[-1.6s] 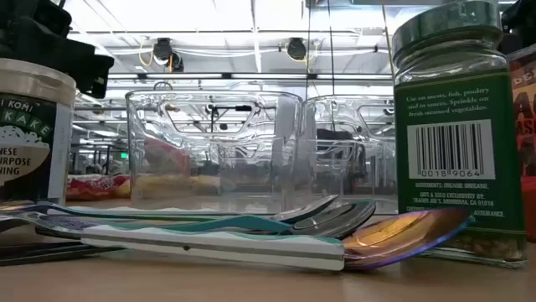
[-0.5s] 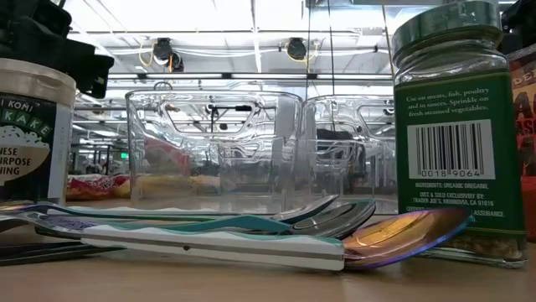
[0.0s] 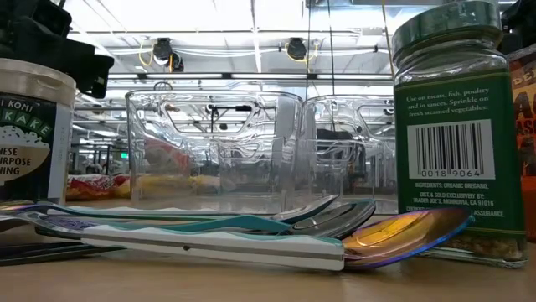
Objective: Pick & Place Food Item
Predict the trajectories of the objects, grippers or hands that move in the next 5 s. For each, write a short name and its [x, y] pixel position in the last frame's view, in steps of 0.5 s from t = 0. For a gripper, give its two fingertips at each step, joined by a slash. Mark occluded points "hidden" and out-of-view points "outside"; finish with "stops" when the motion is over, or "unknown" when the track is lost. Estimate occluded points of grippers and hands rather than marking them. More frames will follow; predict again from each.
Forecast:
robot's right gripper: [406, 96]/[400, 102] [406, 96]/[400, 102] [406, 96]/[400, 102] [400, 103]/[398, 106] [401, 115]/[404, 111] [399, 76]/[397, 89] [400, 58]/[398, 74] [365, 28]/[366, 57] [401, 116]/[421, 123] [404, 154]/[426, 160] [409, 157]/[422, 160]

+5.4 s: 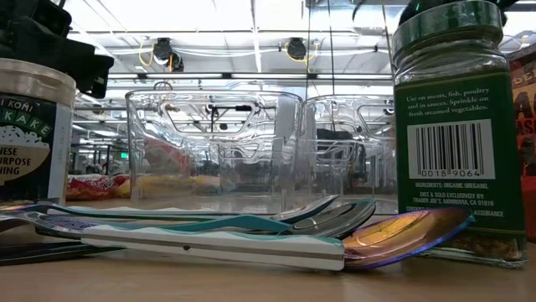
orange spice jar: hidden [351, 81] [335, 118] [318, 154] [318, 159] stops
robot's right gripper: [398, 119]/[410, 125] [354, 61]/[361, 72] [318, 106]/[326, 112] [312, 131]/[321, 135] [309, 140]/[320, 145] [332, 93]/[341, 113] [487, 46]/[487, 81] outside outside outside outside

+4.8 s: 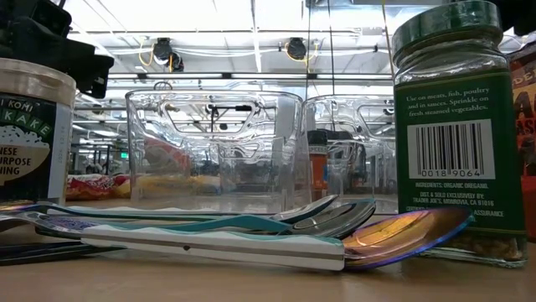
purple-label spice jar: hidden hidden hidden [503, 47] [427, 30] [375, 46] [371, 91] [368, 132] [370, 153] [370, 163] [369, 164]
robot's right gripper: outside outside outside outside/[532, 56] [436, 3]/[429, 23] outside/[369, 11] [378, 75]/[380, 86] [371, 106]/[373, 114] [374, 130]/[375, 138] [371, 138]/[373, 146] [376, 129]/[378, 139]

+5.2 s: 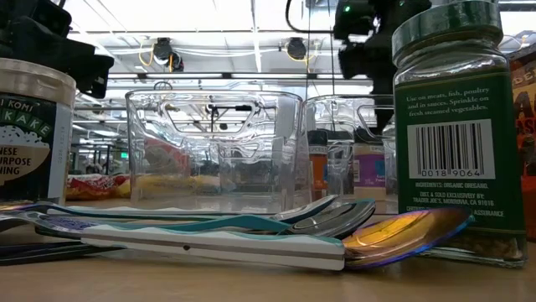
taco seasoning packet: [528, 143] [528, 143] [528, 143] [528, 143] [528, 143] [528, 143] [529, 144] [521, 88] [405, 25] [364, 68] [356, 96]
robot's right gripper: [378, 111]/[382, 125] outside/[374, 22] outside outside outside/[494, 44] [530, 24]/[515, 74] [524, 48]/[516, 65] outside outside [362, 30]/[362, 30] [360, 66]/[360, 66]

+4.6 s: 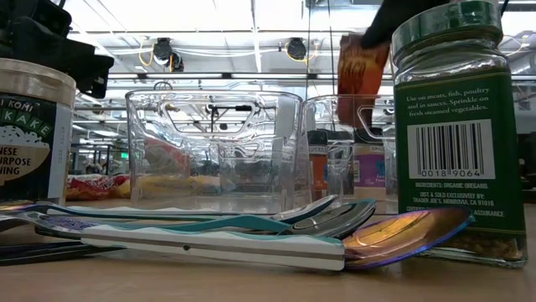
taco seasoning packet: [360, 81] [355, 99] [350, 118] [351, 143] [348, 159] stops
robot's right gripper: [361, 45]/[361, 45] [358, 69]/[358, 69] [353, 87]/[353, 87] [351, 111]/[351, 111] [350, 124]/[350, 124] [346, 122]/[348, 123] [344, 87]/[350, 91] outside outside outside outside/[355, 12]

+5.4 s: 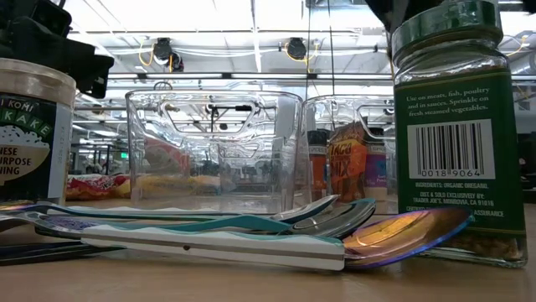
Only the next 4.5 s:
green oregano jar: [456, 136] [456, 136] [456, 134] [447, 52] [398, 10] [390, 70] [393, 134] [394, 162] [394, 167] [394, 168]
robot's right gripper: outside/[372, 40] [471, 22]/[380, 68] [446, 11]/[378, 53] outside/[377, 5] outside [389, 18]/[378, 37] [389, 99]/[387, 108] [390, 125]/[390, 132] [391, 136]/[390, 141] [393, 136]/[390, 143]

